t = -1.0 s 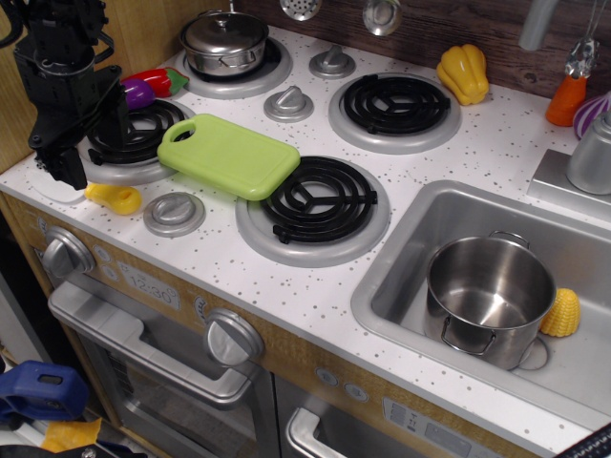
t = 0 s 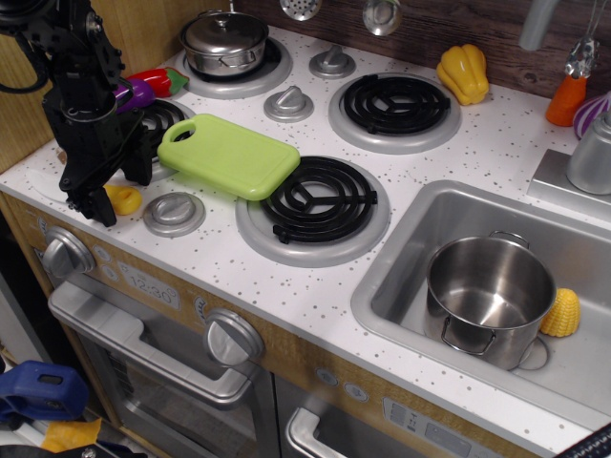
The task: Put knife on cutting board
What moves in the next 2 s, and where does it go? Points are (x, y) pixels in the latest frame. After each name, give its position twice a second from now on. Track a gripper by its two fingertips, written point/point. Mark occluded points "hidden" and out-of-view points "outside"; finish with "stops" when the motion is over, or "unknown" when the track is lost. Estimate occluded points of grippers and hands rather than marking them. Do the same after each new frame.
toy knife with yellow handle: (86, 192) (84, 195) (82, 181) (138, 150) (195, 118)
black gripper: (108, 224)/(143, 183) (107, 225)/(133, 191) (116, 210)/(136, 180) (176, 181)/(195, 151) (236, 153)/(254, 122)

